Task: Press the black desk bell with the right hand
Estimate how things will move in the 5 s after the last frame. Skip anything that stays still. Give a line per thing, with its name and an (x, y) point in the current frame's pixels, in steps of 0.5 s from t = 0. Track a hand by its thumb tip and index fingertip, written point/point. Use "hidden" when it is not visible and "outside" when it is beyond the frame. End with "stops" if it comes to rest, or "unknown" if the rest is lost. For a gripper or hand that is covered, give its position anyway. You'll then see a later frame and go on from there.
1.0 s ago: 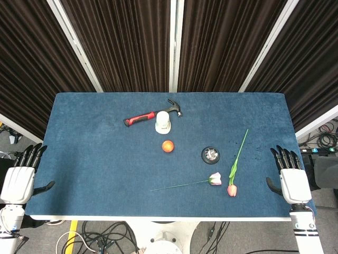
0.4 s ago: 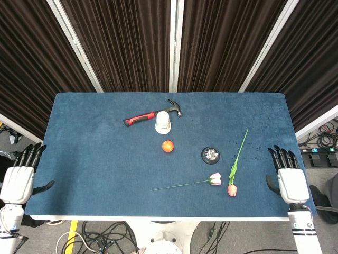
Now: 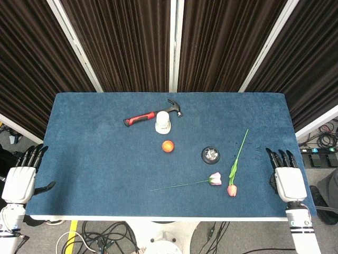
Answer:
left robot hand: (55, 182)/(48, 147) (50, 183)/(41, 147) (47, 183)/(38, 147) (47, 184)/(38, 148) stops
right robot hand: (272, 177)/(266, 148) (243, 175)/(232, 152) (224, 173)/(213, 154) (224, 171)/(214, 151) (222, 169)/(212, 151) (221, 170)/(211, 152) (222, 170)/(212, 151) (222, 170)/(213, 150) (222, 170)/(213, 151) (223, 169)/(214, 150) (226, 168)/(215, 148)

